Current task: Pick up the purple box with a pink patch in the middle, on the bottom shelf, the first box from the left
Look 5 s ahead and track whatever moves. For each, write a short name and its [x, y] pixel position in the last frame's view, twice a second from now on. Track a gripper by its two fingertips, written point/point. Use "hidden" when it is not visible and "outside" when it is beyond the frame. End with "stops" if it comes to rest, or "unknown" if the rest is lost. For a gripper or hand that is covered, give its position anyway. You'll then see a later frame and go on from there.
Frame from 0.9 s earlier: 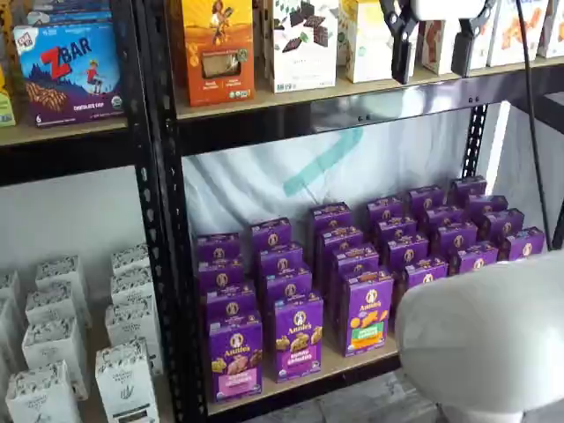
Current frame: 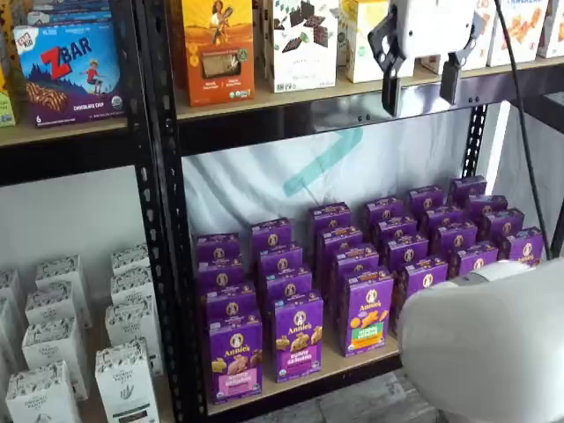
gripper: [391, 115]/[449, 103] [376, 152]/[433, 142] [359, 197]/[413, 184] [337, 227]/[389, 218] [321, 264]/[370, 254] [309, 298]/[356, 287] [300, 324]/[345, 315] [295, 338]/[339, 328] [289, 349]/[332, 338] [279, 353]/[321, 343] [271, 354]/[311, 345]

